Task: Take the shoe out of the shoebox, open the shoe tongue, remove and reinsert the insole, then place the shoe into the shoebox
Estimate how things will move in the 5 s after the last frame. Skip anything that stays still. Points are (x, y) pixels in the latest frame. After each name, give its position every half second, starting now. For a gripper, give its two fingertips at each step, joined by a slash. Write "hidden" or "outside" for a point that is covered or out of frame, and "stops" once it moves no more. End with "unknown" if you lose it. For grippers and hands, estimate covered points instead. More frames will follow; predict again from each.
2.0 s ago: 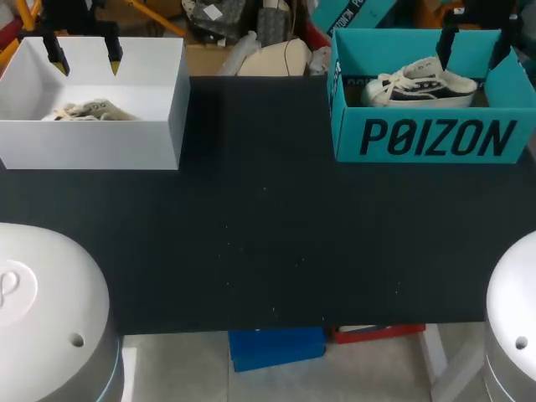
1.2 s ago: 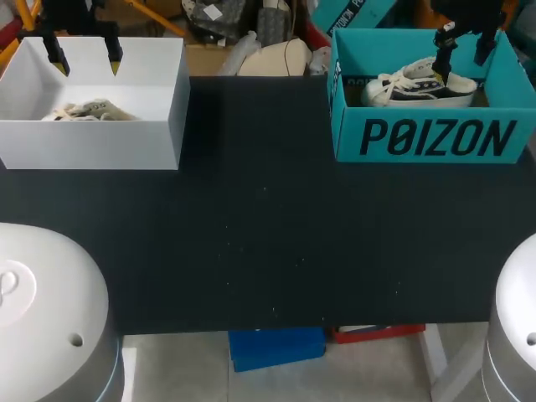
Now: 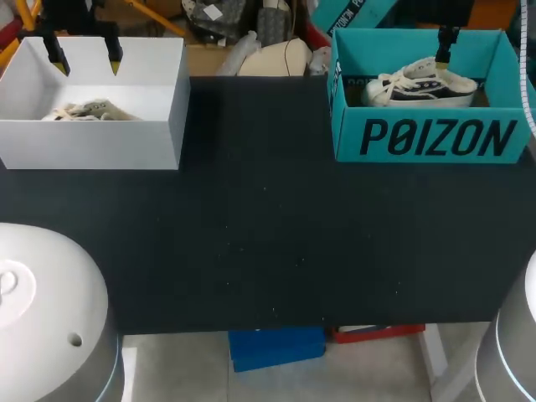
black and white sneaker: (420, 90) (420, 90) (420, 90) (420, 90) (420, 90) (426, 84) (403, 76) (358, 68) (312, 60) (284, 79) (285, 80)
robot's right gripper: (439, 69)/(441, 57) (437, 79)/(438, 69) (430, 95)/(430, 85) (430, 106)/(429, 97) (428, 104)/(428, 101) (432, 93)/(432, 93) (445, 65)/(446, 65) (420, 33)/(420, 33) (337, 37)/(337, 37) (290, 86)/(290, 85) (291, 86)/(291, 86)

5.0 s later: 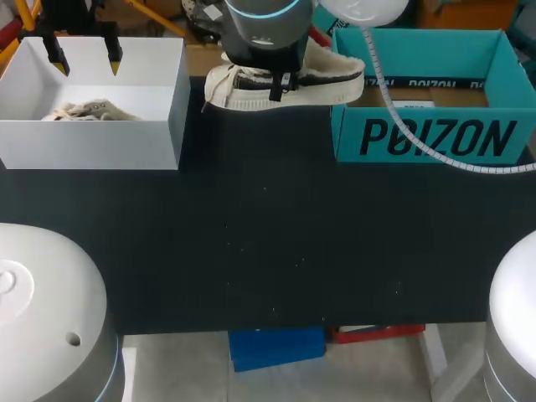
black and white sneaker: (285, 80) (285, 80) (272, 108) (260, 137) (256, 175) (258, 206) stops
robot's right gripper: (291, 86)/(291, 86) (292, 86)/(292, 86) (283, 99)/(283, 99) (266, 142)/(266, 142) (257, 187)/(257, 186) (263, 217)/(263, 216) (261, 228)/(266, 215) (246, 224)/(252, 186) (257, 219)/(260, 181) (258, 215)/(263, 177) (282, 218)/(287, 180)

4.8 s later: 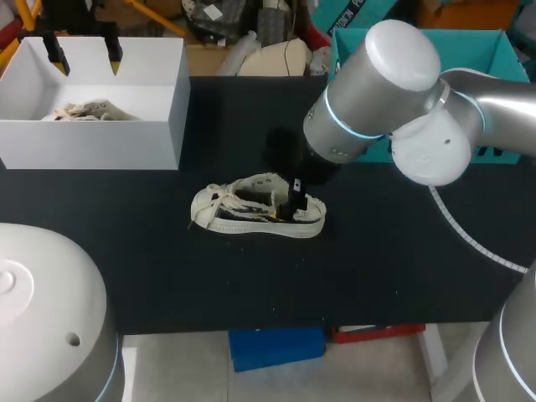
robot's left gripper: (68, 72)/(112, 72) (68, 72)/(112, 72) (68, 72)/(112, 72) (68, 72)/(112, 72) (68, 72)/(112, 72) (68, 72)/(112, 72) (68, 72)/(112, 72) (70, 69)/(115, 66) (121, 107)/(167, 104) (117, 112)/(164, 108) (160, 120)/(208, 124)
robot's right gripper: (273, 217)/(279, 179) (294, 216)/(298, 179) (307, 217)/(312, 181) (307, 219)/(310, 184) (302, 230)/(306, 196) (296, 234)/(300, 201) (297, 235)/(301, 207) stops

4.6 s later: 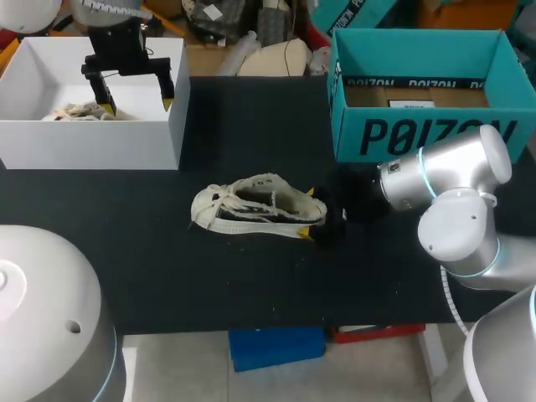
robot's left gripper: (117, 112)/(163, 108) (170, 128)/(218, 133) (208, 158)/(254, 164) (230, 172)/(275, 181) (236, 175)/(280, 184) (244, 188)/(286, 201) (245, 192)/(284, 207) (243, 191)/(278, 208) (250, 193)/(269, 204) (260, 199)/(261, 199) (259, 186)/(260, 186)

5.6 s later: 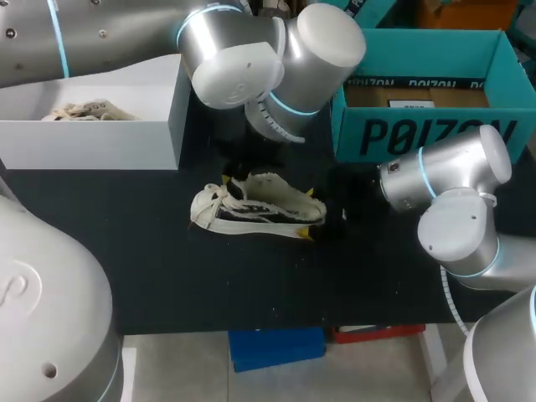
robot's left gripper: (225, 180)/(226, 181) (207, 189)/(212, 191) (176, 190)/(211, 197) (176, 187)/(218, 196) (222, 169)/(242, 178) (251, 175)/(251, 175) (252, 181)/(252, 181) (261, 182)/(261, 182) (261, 187)/(261, 187) (269, 190)/(269, 190) (270, 203)/(270, 203)

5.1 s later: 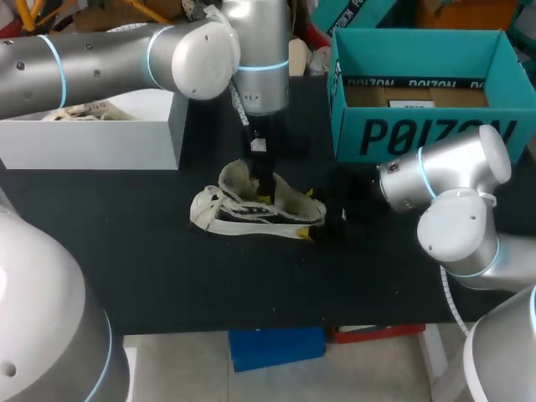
robot's left gripper: (269, 207)/(269, 207) (271, 220)/(271, 220) (272, 226)/(272, 226) (272, 223)/(269, 229) (266, 217)/(262, 230) (261, 217)/(258, 231) (260, 197)/(260, 213) (263, 199)/(262, 211) (269, 207)/(269, 209) (266, 206)/(266, 209) (276, 204)/(275, 210)

